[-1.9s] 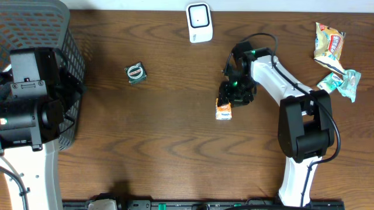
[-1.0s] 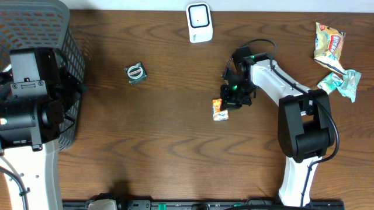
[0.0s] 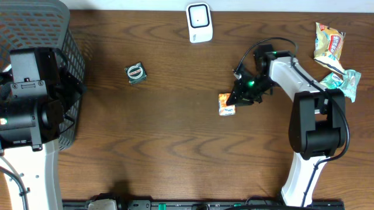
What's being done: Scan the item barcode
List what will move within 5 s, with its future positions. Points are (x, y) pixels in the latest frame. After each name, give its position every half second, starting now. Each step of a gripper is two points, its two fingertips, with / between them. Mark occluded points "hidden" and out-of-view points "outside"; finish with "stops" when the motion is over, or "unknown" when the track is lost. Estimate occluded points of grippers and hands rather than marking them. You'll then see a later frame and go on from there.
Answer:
orange and white tissue packet: (227, 104) (225, 106) (224, 106) (223, 105) (219, 99) (217, 97) (223, 104) (224, 106) (224, 107) (222, 103) (220, 97)
robot's right gripper: (228, 104)/(231, 105) (220, 105)/(232, 107) (220, 104)/(228, 105) (222, 105)/(222, 105) (216, 99)/(216, 100) (212, 89)/(212, 89) (220, 103)/(220, 103) (216, 106)/(228, 108) (218, 108)/(228, 109) (221, 108)/(221, 108) (217, 106)/(217, 106)

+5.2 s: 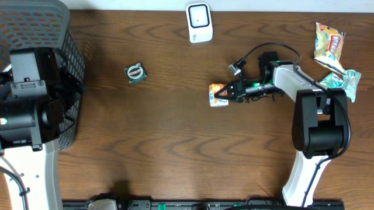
orange and white tissue packet: (219, 95) (219, 89) (220, 82) (222, 75) (218, 74) (214, 76) (210, 78) hidden hidden hidden hidden
robot's right gripper: (216, 96)/(216, 96) (215, 89)/(215, 89) (219, 81)/(219, 81) (219, 77)/(219, 77) (213, 76)/(213, 76) (213, 76)/(213, 76) (208, 79)/(207, 79) (200, 91)/(200, 91) (206, 67)/(207, 67) (211, 11)/(211, 11) (199, 10)/(200, 10)

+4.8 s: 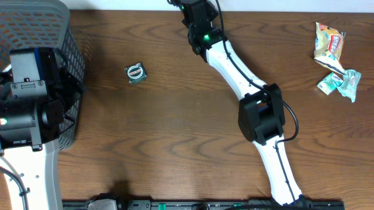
orange and white tissue packet: hidden hidden hidden hidden (319, 73) (306, 72) hidden hidden hidden (304, 72) (304, 72)
robot's right gripper: (201, 5)/(201, 5) (201, 14)/(201, 13) (250, 10)/(251, 10) (330, 63)/(330, 63) (318, 74)/(325, 79) (309, 62)/(325, 72) (248, 41)/(268, 51) (149, 39)/(175, 35) (127, 56)/(148, 47) (122, 81)/(139, 67) (128, 82)/(143, 68)

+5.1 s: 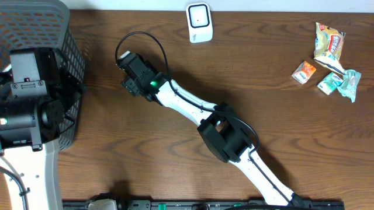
small dark green box with white ring: hidden hidden hidden hidden (200, 94) (200, 96) (200, 98) (200, 101) (200, 100) (201, 98) (216, 101)
robot's right gripper: (128, 82)/(144, 68) (135, 83)/(147, 74) (157, 94)/(164, 89) (205, 103)/(225, 85) (182, 80)/(208, 73) (188, 88)/(212, 97) (190, 96)/(210, 102) (193, 98)/(208, 102) (189, 101)/(201, 108) (193, 95)/(203, 101) (213, 106)/(238, 107)

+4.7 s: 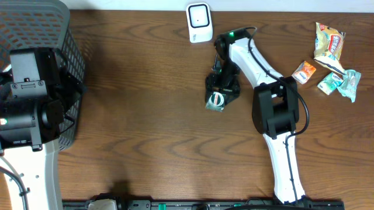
small dark green box with white ring: (216, 101) (217, 102) (217, 102) (226, 99) (233, 96) (234, 94) (234, 94) (227, 92) (214, 88) (202, 84) (204, 75)
robot's right gripper: (207, 101)/(223, 104) (214, 103)/(232, 103) (200, 105)/(201, 105) (221, 113)/(221, 113) (244, 90)/(244, 90) (222, 89)/(249, 89) (222, 93)/(247, 91) (221, 100)/(239, 100) (218, 103)/(232, 104) (197, 88)/(206, 98) (197, 62)/(199, 78)

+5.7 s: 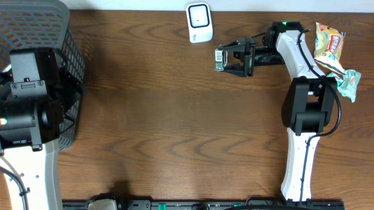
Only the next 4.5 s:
small dark green box with white ring: (220, 59) (214, 63) (210, 64) (209, 65) (209, 65) (205, 73) (148, 85) (134, 90) stops
robot's right gripper: (219, 50)/(219, 67) (213, 53)/(213, 69) (207, 55)/(208, 71) (207, 56)/(208, 72) (207, 56)/(208, 72) (204, 63)/(207, 78) (196, 94)/(209, 98) (168, 87)/(192, 89) (127, 77)/(150, 65) (126, 93)/(143, 78)

